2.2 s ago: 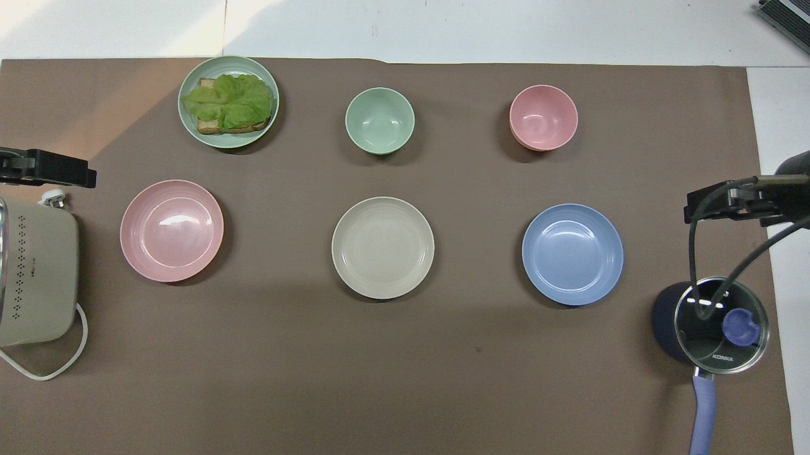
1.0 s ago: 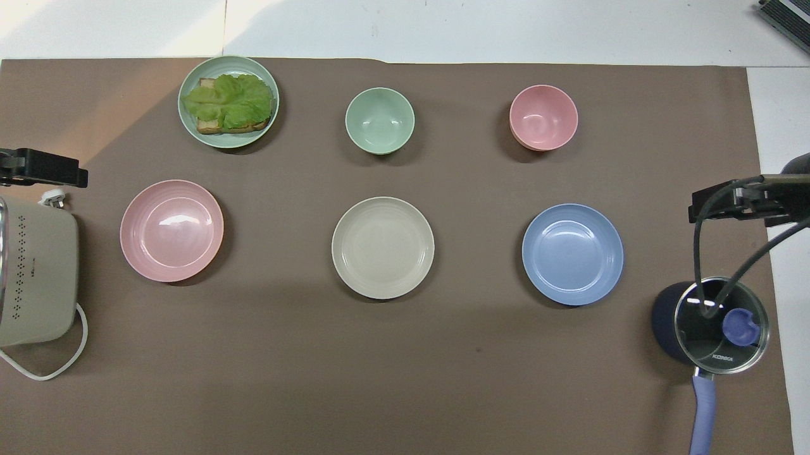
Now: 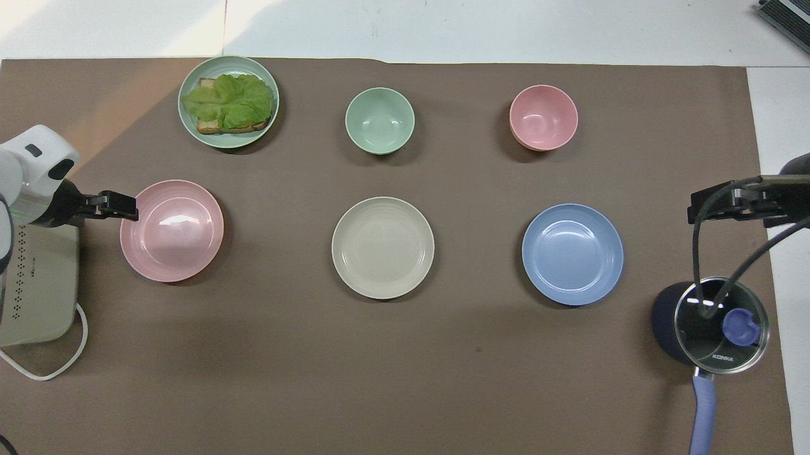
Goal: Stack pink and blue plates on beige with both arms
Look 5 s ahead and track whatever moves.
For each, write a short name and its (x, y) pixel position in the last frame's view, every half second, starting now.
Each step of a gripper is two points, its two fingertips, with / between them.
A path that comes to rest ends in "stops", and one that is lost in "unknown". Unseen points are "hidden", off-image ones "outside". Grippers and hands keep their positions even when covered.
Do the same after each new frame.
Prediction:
pink plate: (172, 230) (172, 230) (172, 230) (174, 230) (183, 238) (232, 231) (308, 233) (364, 244) (379, 247) stops
robot's left gripper: (131, 214)/(80, 220) (143, 227)/(96, 234) (148, 242)/(103, 250) (139, 247)/(121, 250) (130, 247)/(128, 248) (162, 236)/(160, 237) (263, 248)/(260, 248) (317, 252)/(314, 253) (332, 253)/(316, 257) (324, 236)/(280, 250) (228, 210)/(178, 217)
robot's right gripper: (762, 220)/(691, 217) (763, 221)/(692, 217) (764, 221)/(693, 217) (762, 222)/(692, 218) (762, 223)/(692, 219) (762, 224)/(692, 220) (762, 224)/(692, 220) (768, 224)/(698, 219) (769, 224)/(699, 219) (757, 213)/(690, 210) (698, 223)/(646, 221)

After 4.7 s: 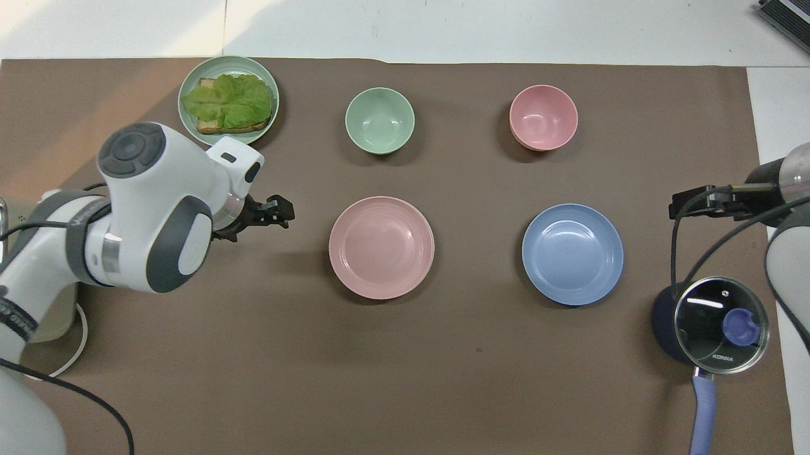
blue plate: (572, 254) (572, 254) (572, 254) (572, 254) (569, 254) (567, 234) (470, 208) (407, 222) (384, 233) (380, 242) (382, 247)
robot's left gripper: (275, 220)/(228, 232) (186, 207)/(132, 211) (131, 195)/(69, 193) (115, 192)/(48, 189) stops
robot's right gripper: (729, 215)/(670, 213) (678, 237)/(631, 234) (654, 251)/(611, 250) (633, 257)/(601, 255) (615, 256)/(613, 256) (619, 237)/(618, 237) (530, 215)/(528, 215) (460, 237)/(458, 236) (431, 249)/(429, 249) (432, 252)/(430, 251) (436, 258)/(433, 257)

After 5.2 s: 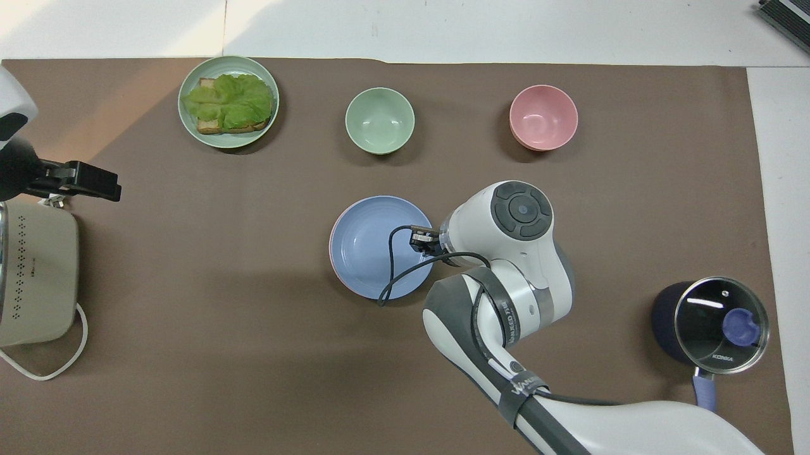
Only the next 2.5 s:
robot's right gripper: (446, 257)/(428, 252) (527, 228)/(479, 213) (673, 209)/(617, 195) (780, 221)/(710, 209) (776, 221)/(702, 213) (771, 222)/(697, 215)

